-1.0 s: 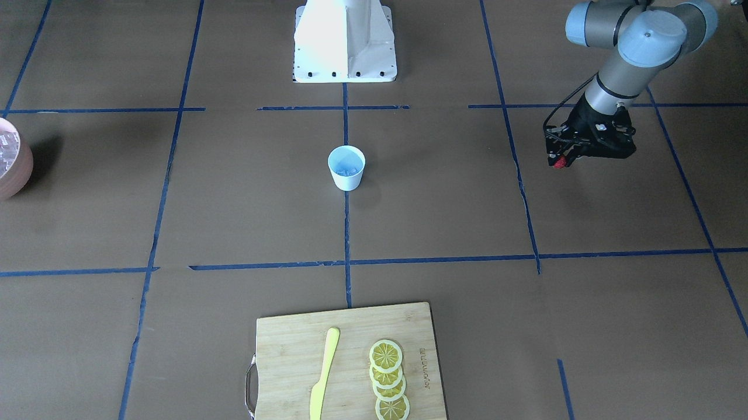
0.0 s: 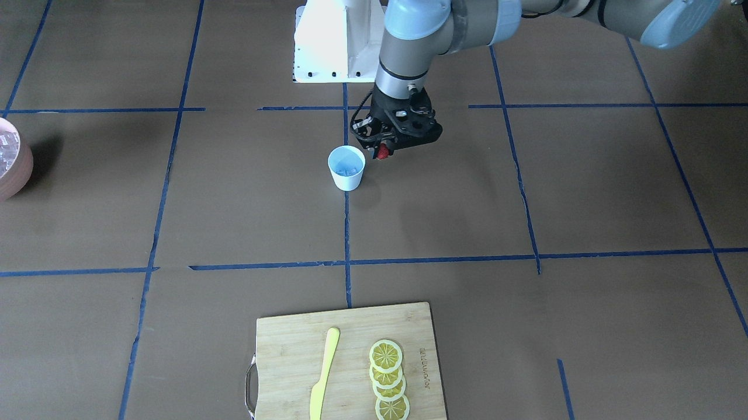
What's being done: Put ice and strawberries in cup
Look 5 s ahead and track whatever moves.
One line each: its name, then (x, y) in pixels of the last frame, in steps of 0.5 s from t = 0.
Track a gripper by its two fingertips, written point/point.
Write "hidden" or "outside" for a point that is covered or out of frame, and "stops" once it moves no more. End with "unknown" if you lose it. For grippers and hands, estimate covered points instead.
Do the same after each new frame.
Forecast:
red strawberry: (382, 152) (364, 160) (347, 168) stops
black gripper: (375, 156)/(390, 153) (356, 154)/(375, 150) (340, 151)/(363, 148) (372, 149)/(408, 147) (400, 147)/(445, 146) outside outside outside outside outside outside

